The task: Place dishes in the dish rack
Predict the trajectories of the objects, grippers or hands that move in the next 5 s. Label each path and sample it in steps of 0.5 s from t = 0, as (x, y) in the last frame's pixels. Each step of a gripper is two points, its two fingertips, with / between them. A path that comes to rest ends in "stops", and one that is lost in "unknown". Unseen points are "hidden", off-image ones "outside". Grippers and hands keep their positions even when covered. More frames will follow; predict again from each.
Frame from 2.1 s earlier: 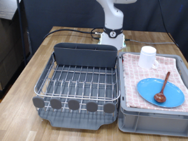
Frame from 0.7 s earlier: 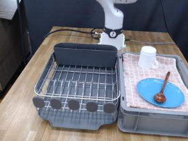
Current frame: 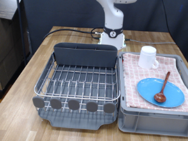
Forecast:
gripper: outside outside outside/(186, 2) (167, 20)/outside (160, 42)/(183, 47) (160, 49)/(183, 54) (158, 65)/(180, 71) (157, 75)/(178, 81) (156, 80)/(177, 86) (157, 83)/(171, 87) (162, 85)/(164, 86)

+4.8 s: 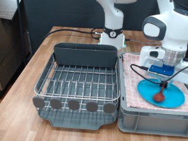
brown wooden spoon: (162, 89) (162, 87) (162, 81) (157, 67) (145, 60) (130, 47) (124, 41) (120, 37) (117, 33) (114, 31) (112, 31)
gripper: (160, 85)/(166, 87) (162, 85)/(164, 85) (163, 78)/(165, 79) (162, 64)/(164, 65) (152, 59)/(154, 60) (136, 47)/(137, 48) (127, 39)/(127, 40) (126, 38)/(126, 39) (123, 33)/(123, 33) (119, 31)/(120, 32) (116, 31)/(116, 32)

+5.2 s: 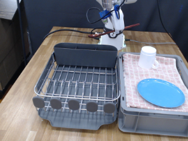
brown wooden spoon: (112, 31) (112, 31) (113, 31) (109, 32) (104, 33) (100, 37) (97, 41) (93, 51) stops
gripper: (116, 31)/(117, 32) (117, 31)/(118, 32) (118, 31)/(118, 31) (113, 30)/(114, 31) (108, 32)/(108, 33) (103, 36)/(104, 36) (101, 40)/(101, 40) (98, 40)/(99, 43) (99, 39)/(100, 45) (102, 32)/(104, 40) (103, 29)/(105, 36)

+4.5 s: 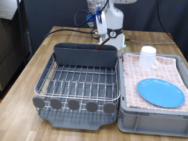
gripper: (102, 32)/(104, 40) (103, 29)/(105, 36) (105, 30)/(110, 38) (106, 34)/(114, 42) (117, 34)/(129, 42) (130, 38)/(144, 47) (138, 42)/(153, 50) (141, 55)/(156, 61) (141, 58)/(158, 63) (143, 65)/(159, 69) (141, 70)/(157, 75)

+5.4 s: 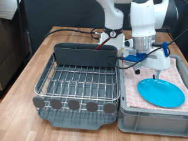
blue plate: (161, 93) (161, 93) (161, 93) (163, 94) (165, 95) (165, 95) (164, 94) (162, 92) (157, 84) (152, 74) (147, 67)
gripper: (139, 74)/(155, 78) (139, 77)/(155, 81) (141, 81)/(157, 85) (143, 82)/(154, 85) (146, 84)/(148, 84) (146, 84)/(147, 84) (146, 82)/(147, 82) (144, 77)/(145, 77) (141, 67)/(142, 67) (140, 55)/(141, 55) (143, 46)/(144, 46)

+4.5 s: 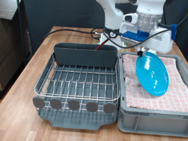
blue plate: (152, 74) (147, 67) (142, 61) (117, 54) (91, 48) (70, 44) (62, 45) (59, 49) (56, 55) (54, 61) (56, 65)
gripper: (140, 55)/(141, 55) (143, 46)/(144, 46) (133, 41)/(134, 42) (107, 29)/(107, 29) (90, 25)/(90, 25) (59, 21)/(60, 22) (57, 22)/(58, 23) (55, 28)/(55, 28) (51, 34)/(51, 34) (48, 42)/(49, 42) (50, 47)/(51, 47)

